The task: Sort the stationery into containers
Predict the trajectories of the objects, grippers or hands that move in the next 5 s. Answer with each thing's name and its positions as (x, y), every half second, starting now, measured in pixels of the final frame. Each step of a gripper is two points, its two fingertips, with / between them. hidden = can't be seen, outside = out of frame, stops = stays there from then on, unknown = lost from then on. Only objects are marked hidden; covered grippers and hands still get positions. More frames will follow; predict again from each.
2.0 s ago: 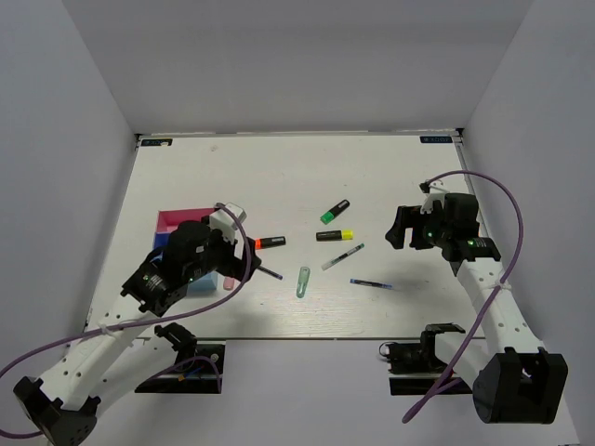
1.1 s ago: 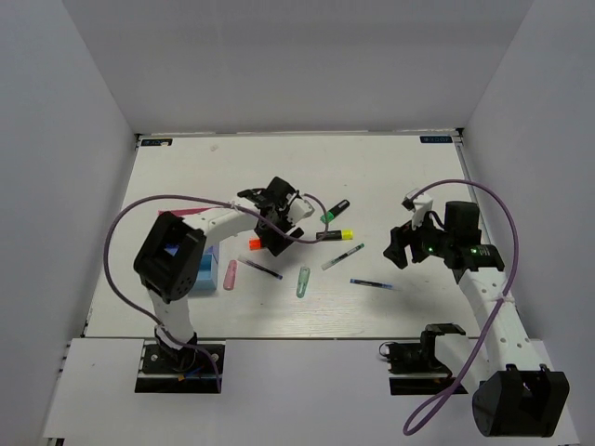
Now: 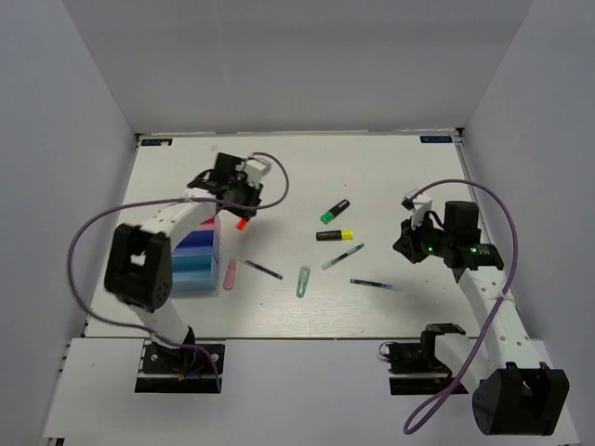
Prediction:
orange-capped highlighter: (248, 213) (215, 211) (203, 211) (200, 214) (197, 224) (197, 225) (197, 225) (197, 225) (197, 225) (197, 225) hidden
green-capped highlighter: (335, 211) (335, 211) (335, 211) (335, 211) (335, 211) (335, 211) (335, 211) (335, 211) (337, 213) (332, 211) (279, 194)
robot's left gripper: (251, 211)/(256, 214) (217, 200)/(222, 204) (207, 207)/(211, 212) (203, 205)/(207, 211) (200, 203)/(204, 207) (243, 208)/(261, 216) (310, 210)/(322, 220) (327, 201)/(342, 212) (333, 211)/(343, 219) (334, 213)/(339, 218) (278, 190)/(284, 196)
robot's right gripper: (394, 245)/(394, 245) (391, 246)/(393, 245) (388, 249)/(394, 244) (386, 250)/(394, 243) (385, 251)/(395, 242) (378, 249)/(398, 238) (378, 217)/(380, 216) (383, 221)/(387, 219) (390, 218)/(394, 217) (389, 220)/(401, 216) (380, 239)/(384, 230)

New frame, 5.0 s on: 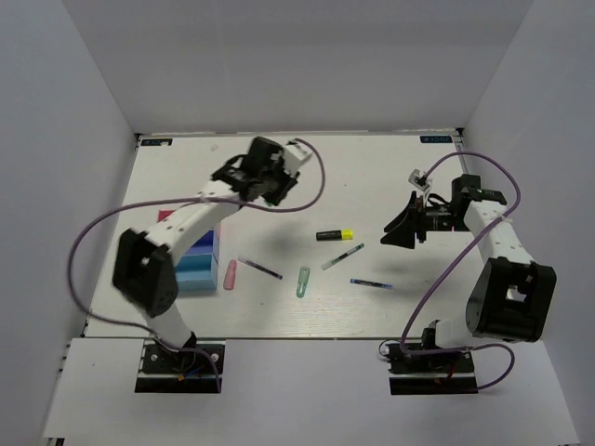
green-capped highlighter: (282, 193) (210, 219) (206, 217) (196, 211) (194, 209) (194, 210) (195, 220) stops
robot's left gripper: (278, 190)/(284, 196) (205, 219)/(211, 223) (202, 215)/(207, 221) (192, 208)/(198, 213) (191, 208)/(197, 213) (191, 207)/(197, 211) (185, 205)/(200, 216) (224, 201)/(224, 201) (236, 274)/(251, 284) (233, 272)/(249, 282) (230, 270)/(246, 280)
robot's right gripper: (380, 239)/(384, 230) (379, 243)/(381, 232) (379, 246)/(381, 234) (379, 247)/(380, 235) (379, 247)/(380, 235) (380, 247)/(380, 233) (380, 247)/(381, 232) (370, 232)/(373, 220) (343, 238)/(343, 219) (336, 243)/(335, 225) (335, 239)/(334, 233)

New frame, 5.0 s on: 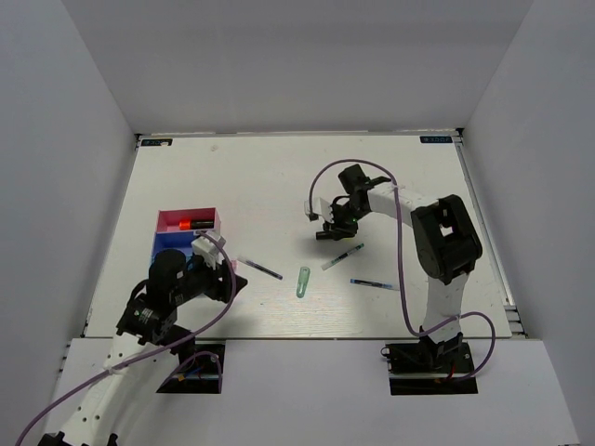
yellow-capped highlighter: (335, 234) (307, 224) (258, 213) (218, 192) (194, 202) (195, 221) (194, 225) hidden (194, 225) stops
robot's left gripper: (231, 270)/(247, 280) (229, 264)/(246, 276) (226, 256)/(245, 271) (204, 236)/(227, 244) (196, 219)/(221, 227) (195, 223)/(222, 232) (211, 230)/(212, 231) (246, 259)/(258, 262) (254, 256)/(274, 264) (232, 264)/(247, 268) (224, 271)/(239, 276)
robot's right gripper: (335, 239)/(334, 233) (323, 236)/(321, 230) (260, 216)/(259, 210) (216, 196)/(217, 189) (193, 205)/(195, 199) (186, 214)/(190, 203) (202, 203)/(202, 203) (317, 183)/(317, 183) (363, 240)/(378, 230) (367, 245)/(382, 238) (369, 244)/(384, 237)

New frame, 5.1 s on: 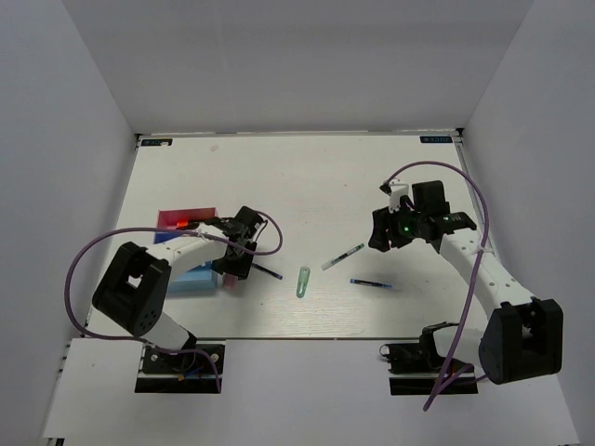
pink translucent case: (230, 275) (235, 271) (241, 257) (199, 232) (189, 237) (183, 243) (182, 250) (178, 251) hidden hidden hidden
robot's left gripper: (223, 272)/(239, 277) (230, 275)/(238, 277) (247, 251)/(254, 252) (194, 233)/(202, 232) (181, 250)/(187, 245) (179, 244)/(182, 236) (176, 248)/(181, 232) (230, 225)/(232, 224) (220, 256)/(245, 256) (202, 265)/(230, 265) (196, 267)/(226, 266)
robot's right gripper: (370, 243)/(384, 237) (372, 240)/(387, 234) (369, 241)/(388, 234) (369, 241)/(387, 233) (370, 240)/(388, 233) (371, 241)/(389, 234) (370, 241)/(388, 233) (364, 280)/(360, 260) (330, 278)/(312, 263) (311, 276)/(294, 268) (308, 282)/(300, 278)

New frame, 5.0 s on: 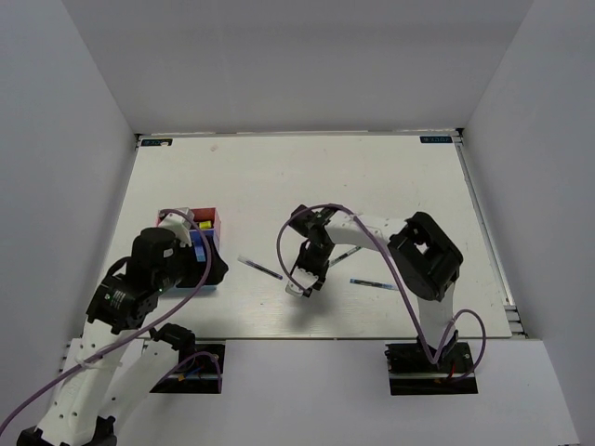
green translucent case: hidden hidden (250, 238) (207, 223) (193, 237) (198, 248) hidden (200, 250) (200, 250) hidden hidden
robot's left gripper: (196, 267)/(226, 266) (190, 265)/(221, 264) (186, 255)/(217, 255) (191, 244)/(219, 249) (194, 248)/(222, 253) (198, 252)/(221, 256) (221, 254)/(233, 249) (253, 237)/(261, 231) (248, 257)/(254, 251) (251, 264)/(256, 258) (254, 265)/(255, 264)
robot's right gripper: (310, 282)/(300, 277) (302, 278)/(297, 274) (264, 245)/(262, 239) (200, 233)/(201, 228) (194, 240)/(195, 235) (195, 239)/(197, 233) (280, 184)/(287, 180) (341, 228)/(355, 223) (357, 228)/(371, 225) (362, 223)/(377, 221) (366, 222)/(380, 222)

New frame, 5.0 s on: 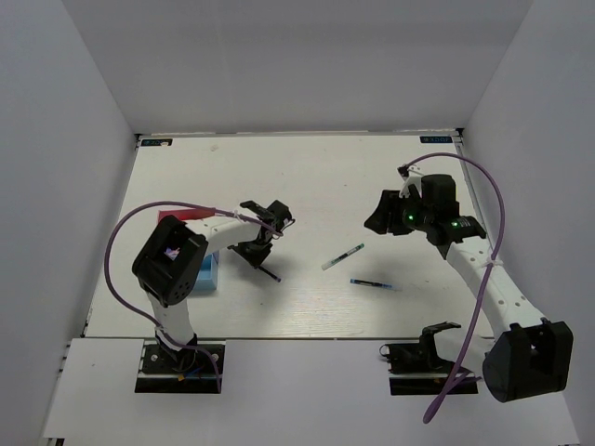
dark purple pen: (262, 268) (265, 267) (235, 246) (193, 268) (181, 270) (187, 278) (187, 278) (187, 278) hidden hidden hidden
robot's left gripper: (254, 266)/(256, 264) (259, 263)/(260, 262) (229, 239)/(230, 238) (177, 269)/(178, 268) (166, 271)/(166, 269) (169, 274)/(170, 258) (228, 240)/(245, 233) (250, 260)/(255, 262) (236, 264)/(243, 266) (229, 271)/(236, 272) (226, 273)/(233, 274)
robot's right gripper: (366, 223)/(380, 222) (368, 221)/(381, 221) (368, 223)/(381, 223) (369, 222)/(382, 223) (370, 223)/(382, 224) (366, 223)/(382, 224) (366, 255)/(367, 241) (362, 247)/(356, 234) (357, 257)/(349, 247) (356, 256)/(354, 253) (357, 255)/(357, 255)

